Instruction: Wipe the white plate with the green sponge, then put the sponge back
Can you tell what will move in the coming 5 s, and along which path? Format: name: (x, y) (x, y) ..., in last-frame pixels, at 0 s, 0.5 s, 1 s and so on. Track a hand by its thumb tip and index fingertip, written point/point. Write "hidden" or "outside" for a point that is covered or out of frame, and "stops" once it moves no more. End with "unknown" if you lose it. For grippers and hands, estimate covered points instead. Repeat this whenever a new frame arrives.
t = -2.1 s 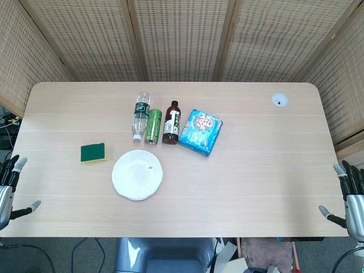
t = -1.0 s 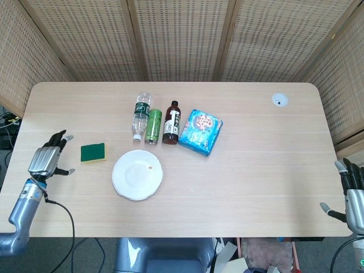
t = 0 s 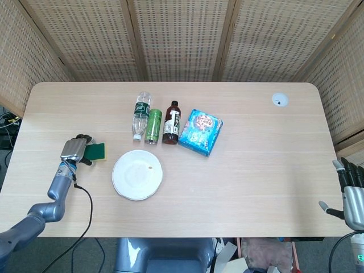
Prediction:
green and yellow sponge: (93, 153) (94, 151) (117, 156) (132, 164) (140, 167) (144, 162) (143, 163) (142, 167) (145, 166) (149, 169) (153, 171)
left robot hand: (93, 163)/(94, 142) (96, 160)/(96, 142) (112, 165)/(120, 145) (126, 172)/(138, 153) (134, 173)/(146, 155) (137, 169)/(150, 149) (136, 170)/(150, 151) (137, 173)/(150, 156) (139, 172)/(154, 154) (143, 175)/(157, 157) (147, 179)/(160, 160)

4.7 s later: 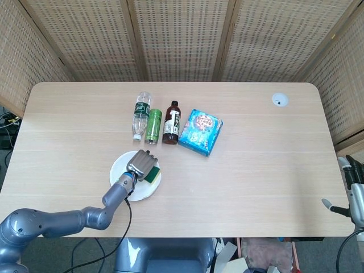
green and yellow sponge: (149, 172) (155, 171) (158, 169) (156, 167) (154, 168) (152, 163) (153, 164) (128, 146) (94, 146) (88, 149) (89, 150)
left robot hand: (143, 179)/(157, 161) (149, 179)/(162, 159) (154, 179)/(163, 158) (154, 178)/(159, 157) (152, 179)/(157, 159) (152, 174)/(156, 154) (152, 175)/(156, 154) (127, 157)/(131, 136) (93, 156)/(96, 136) (88, 159)/(91, 132) (87, 156)/(87, 120)

